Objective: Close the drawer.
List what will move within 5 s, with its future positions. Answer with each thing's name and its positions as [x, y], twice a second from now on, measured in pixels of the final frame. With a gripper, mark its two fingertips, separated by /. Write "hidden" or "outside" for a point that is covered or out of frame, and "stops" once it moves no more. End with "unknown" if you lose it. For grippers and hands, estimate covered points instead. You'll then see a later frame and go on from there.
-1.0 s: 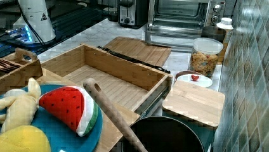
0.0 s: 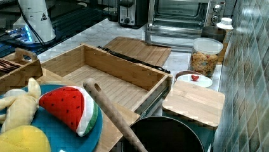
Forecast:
wooden drawer with black handle: [108, 80] [108, 80] [108, 80] [108, 80] [108, 80] [108, 80] [106, 81] [104, 82] [91, 92] [74, 104] [58, 115]
black robot gripper: outside outside [144, 34]/[147, 34] [142, 41]/[145, 42] [139, 53]/[142, 54] [134, 60]/[137, 60] [130, 61]/[132, 62] [126, 62]/[129, 62] [115, 68]/[118, 69] [102, 75]/[105, 76] [90, 82]/[92, 84]

